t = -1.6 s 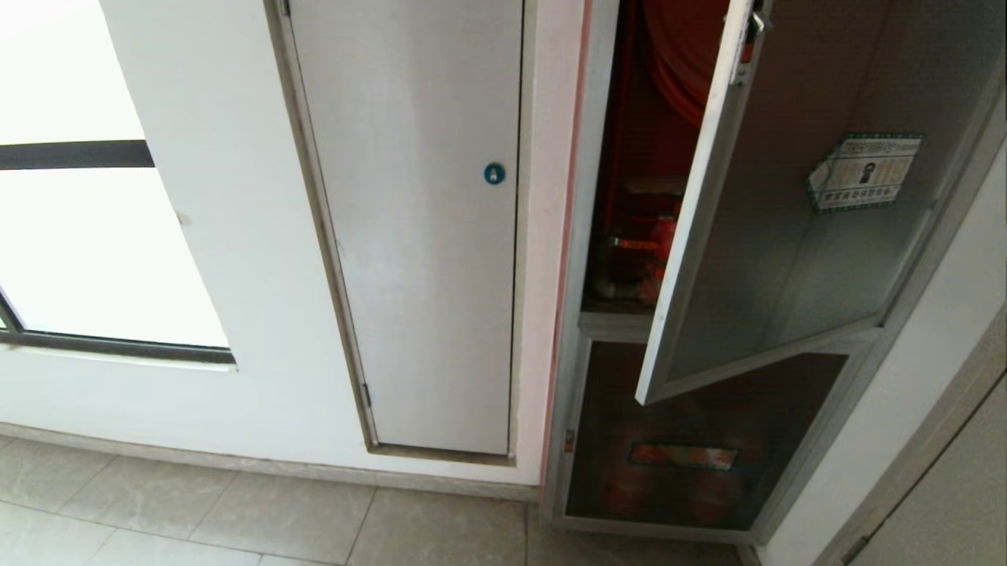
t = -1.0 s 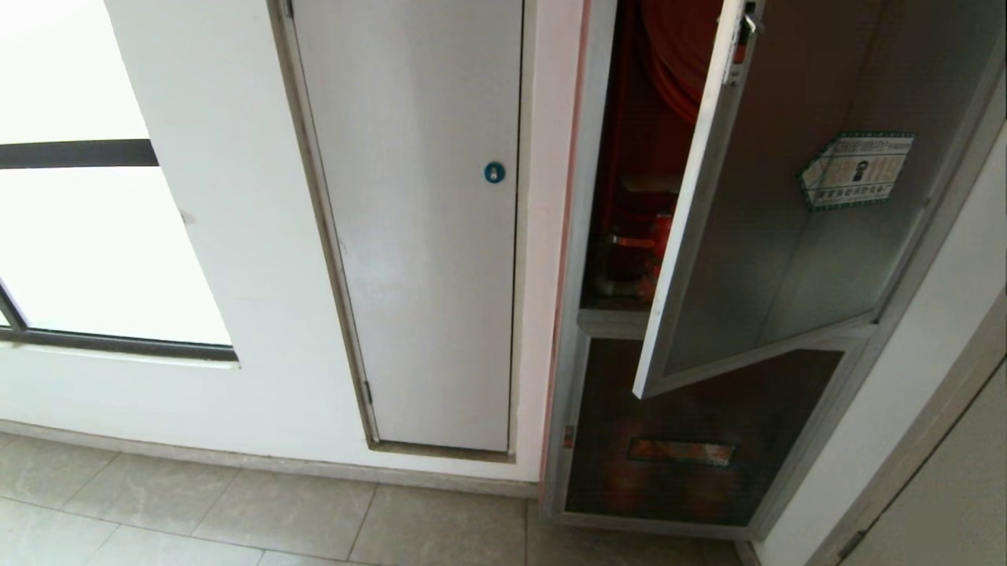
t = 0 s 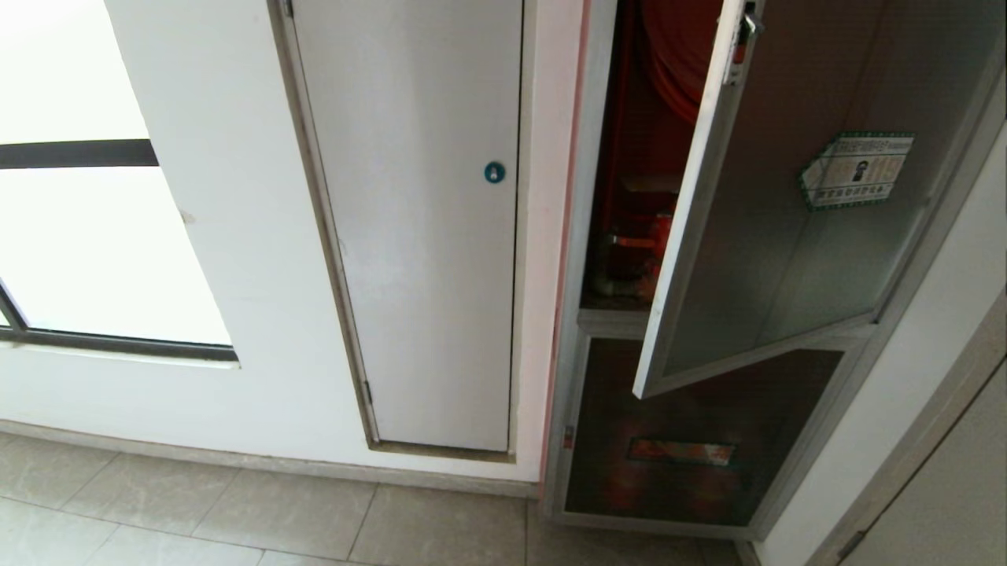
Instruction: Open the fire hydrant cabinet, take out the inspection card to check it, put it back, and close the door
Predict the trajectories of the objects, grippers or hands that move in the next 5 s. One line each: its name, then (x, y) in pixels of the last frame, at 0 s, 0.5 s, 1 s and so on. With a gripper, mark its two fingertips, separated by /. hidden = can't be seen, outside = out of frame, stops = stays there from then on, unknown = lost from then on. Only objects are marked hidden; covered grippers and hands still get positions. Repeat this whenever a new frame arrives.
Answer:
black gripper with white tips: outside outside outside (903, 359)/(907, 346) (685, 254)/(688, 243) (645, 186)/(651, 176) (632, 154)/(640, 145) (639, 137)/(647, 128) (638, 125)/(647, 116) (652, 121)/(662, 113) (667, 118)/(677, 110)

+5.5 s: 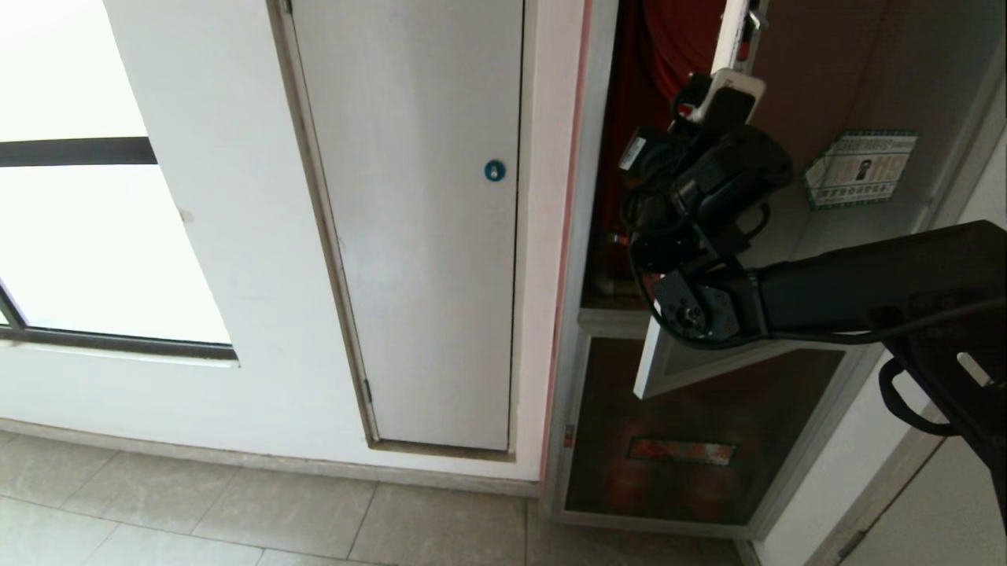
frosted glass cabinet door with sticker: (828, 157) (835, 160) (856, 171) (884, 196) (903, 241) (925, 279) (947, 318) (954, 331) (957, 306) (957, 292) (957, 283)
black gripper with white tips: (683, 115)/(692, 107) (690, 116)/(700, 107) (719, 124)/(728, 116) (783, 115)/(794, 105) (839, 137)/(851, 129) outside outside outside outside outside outside

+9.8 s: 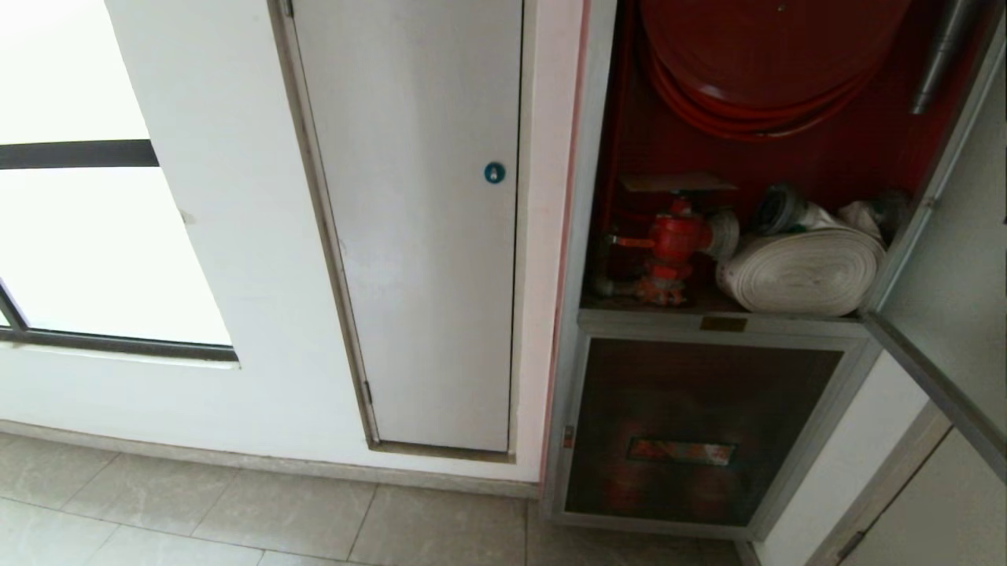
frosted glass cabinet door with sticker: (957, 280) (967, 302) (984, 346) hidden hidden hidden hidden hidden hidden hidden hidden
inspection card in plastic sleeve: (677, 182) (691, 191) (720, 205) (758, 224) (802, 247) (846, 270) (873, 285) stops

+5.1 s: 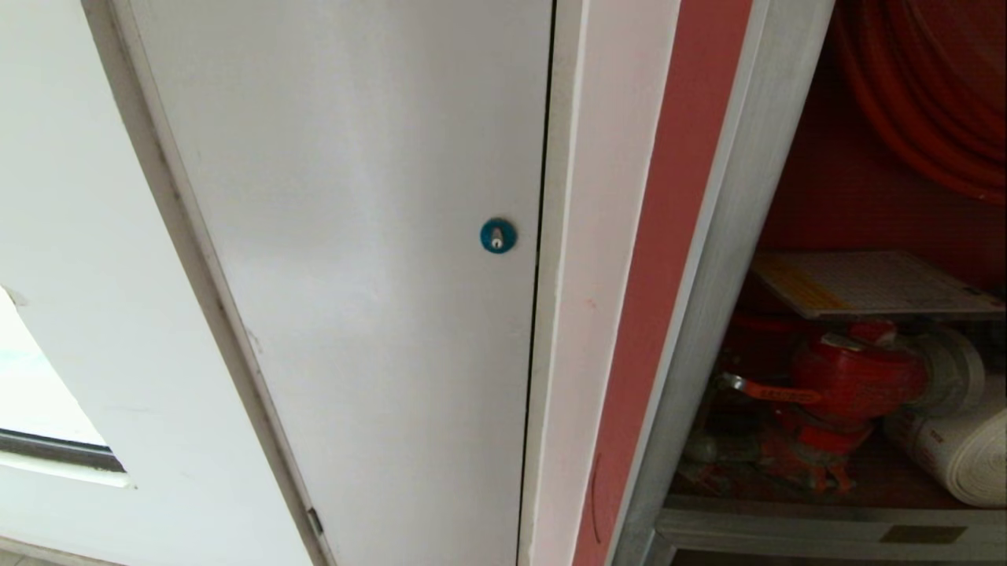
black gripper with white tips: outside outside outside (961, 403)/(966, 390) (918, 376)/(921, 356) (898, 376)/(903, 305) (861, 365)/(861, 275) (830, 351)/(823, 258) (821, 342)/(808, 247) (820, 338)/(798, 245) (823, 337)/(800, 244)

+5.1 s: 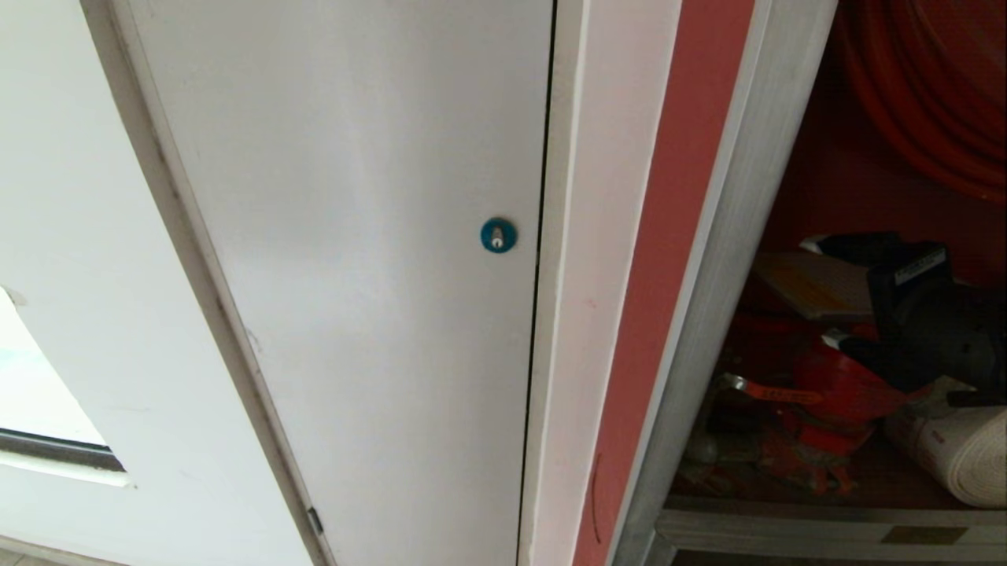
inspection card in plastic sleeve: (873, 285) (873, 279) (873, 274) (896, 276) (922, 278) (984, 327) (971, 393) (870, 338) (734, 301) (654, 304) (637, 325)
black gripper with white tips: (823, 336)/(801, 244) (821, 317)/(807, 264) (818, 298)/(813, 285) (868, 305)/(864, 296) (925, 316)/(922, 307) outside outside outside (716, 473)/(708, 483) (702, 482)/(694, 491) (697, 506)/(689, 516)

